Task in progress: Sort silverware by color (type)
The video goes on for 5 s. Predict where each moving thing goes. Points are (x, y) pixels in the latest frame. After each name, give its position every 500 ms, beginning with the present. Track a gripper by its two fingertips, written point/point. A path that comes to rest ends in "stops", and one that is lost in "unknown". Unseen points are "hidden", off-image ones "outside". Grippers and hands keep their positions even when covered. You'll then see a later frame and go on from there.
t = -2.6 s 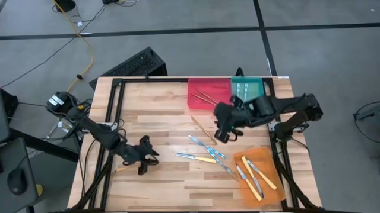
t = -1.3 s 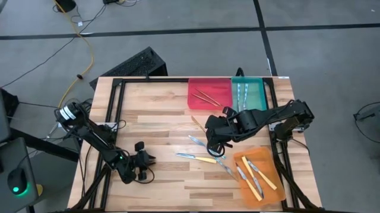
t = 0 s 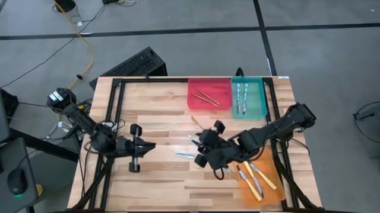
robot's left gripper: (156, 146)/(156, 146) (150, 143)/(150, 143) (156, 158)/(156, 158) (164, 170)/(164, 170) (162, 171)/(162, 171) (161, 173)/(161, 173) (164, 168)/(164, 168) (160, 170)/(160, 170) (158, 174)/(158, 174) (174, 141)/(174, 141) (176, 129)/(176, 129)
robot's right gripper: (192, 141)/(196, 134) (168, 152)/(171, 145) (161, 162)/(161, 153) (163, 168)/(162, 160) (166, 174)/(164, 166) (169, 179)/(165, 171) (176, 175)/(175, 164) (174, 172)/(173, 160) (175, 178)/(172, 166) (194, 171)/(192, 158) (189, 160)/(189, 150)

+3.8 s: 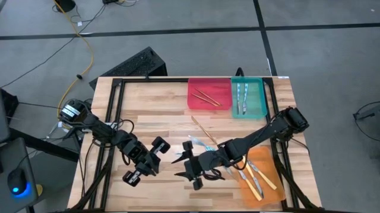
robot's left gripper: (157, 175)/(157, 175) (169, 158)/(169, 158) (175, 132)/(175, 132) (177, 129)/(177, 129) (180, 132)/(180, 132) (179, 135)/(179, 135) (180, 137)/(180, 137) (179, 143)/(179, 143) (179, 146)/(179, 146) (184, 136)/(184, 136) (193, 129)/(193, 129)
robot's right gripper: (175, 175)/(172, 164) (188, 175)/(186, 163) (192, 166)/(191, 153) (188, 161)/(188, 150) (183, 154)/(187, 141) (175, 159)/(177, 148) (174, 159)/(176, 148) (176, 160)/(178, 148) (178, 165)/(177, 153) (187, 173)/(183, 160) (192, 158)/(189, 151)

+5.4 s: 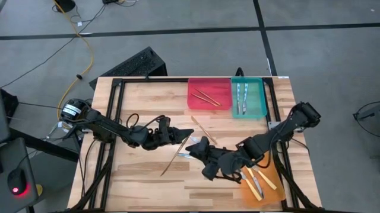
gold knife: (176, 154) (176, 155) (177, 156) (177, 158) (176, 158) (176, 157) (178, 154) (188, 154) (207, 138) (209, 119) (209, 98)
robot's left gripper: (194, 130)/(194, 130) (194, 132)/(194, 132) (197, 135)/(197, 135) (199, 136)/(199, 136) (198, 138)/(198, 138) (199, 138)/(199, 138) (198, 134)/(198, 135) (200, 129)/(200, 131) (192, 114)/(188, 117) (160, 100)/(158, 105) (151, 98)/(149, 102)
robot's right gripper: (189, 153)/(186, 148) (186, 152)/(182, 148) (184, 151)/(180, 147) (184, 152)/(181, 149) (183, 152)/(182, 150) (183, 151)/(183, 151) (185, 155)/(184, 154) (199, 151)/(199, 150) (215, 140)/(215, 139) (216, 108)/(216, 107) (215, 97)/(215, 96)

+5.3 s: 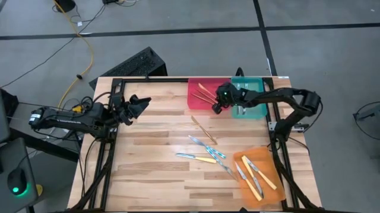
robot's left gripper: (151, 98)/(150, 102) (152, 100)/(152, 104) (153, 101)/(152, 104) (156, 106)/(156, 111) (161, 121)/(160, 126) (173, 136)/(172, 142) (190, 141)/(189, 148) (177, 136)/(175, 145) (161, 136)/(159, 145) stops
robot's right gripper: (215, 99)/(215, 98) (215, 100)/(216, 99) (212, 97)/(214, 95) (207, 97)/(210, 93) (228, 129)/(231, 124) (221, 162)/(224, 156) (212, 159)/(215, 154) (210, 152)/(213, 147) (218, 154)/(221, 149) (218, 155)/(221, 151) (218, 156)/(219, 154)

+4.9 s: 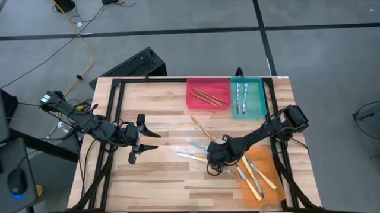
knife with blue patterned handle: (205, 149) (204, 149) (203, 146) (210, 132) (216, 124) (228, 112) (242, 99) (248, 92) (251, 92) stops
robot's right gripper: (218, 157)/(219, 154) (217, 155)/(217, 154) (215, 152)/(216, 151) (220, 144)/(221, 143) (225, 137)/(226, 136) (236, 125)/(237, 125) (249, 110)/(251, 110) (248, 106)/(250, 106) (251, 102)/(253, 102) (254, 104)/(256, 104) (254, 105)/(255, 105)

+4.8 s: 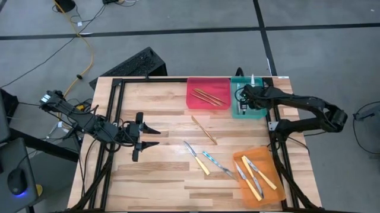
knife with blue patterned handle: (254, 92) (251, 96) (251, 98) stops
robot's left gripper: (161, 133)/(160, 142) (161, 134)/(161, 142) (162, 133)/(162, 142) (162, 133)/(162, 142) (162, 134)/(161, 142) (162, 137)/(161, 145) (158, 148)/(155, 157) (159, 157)/(157, 166) (164, 165)/(161, 174) stops
robot's right gripper: (254, 104)/(255, 104) (253, 108)/(255, 108) (252, 110)/(255, 109) (249, 106)/(255, 104) (247, 100)/(253, 99) (232, 120)/(235, 117) (216, 150)/(218, 144) (200, 158)/(202, 152) (192, 156)/(195, 150) (198, 164)/(202, 159) (200, 163)/(203, 160)

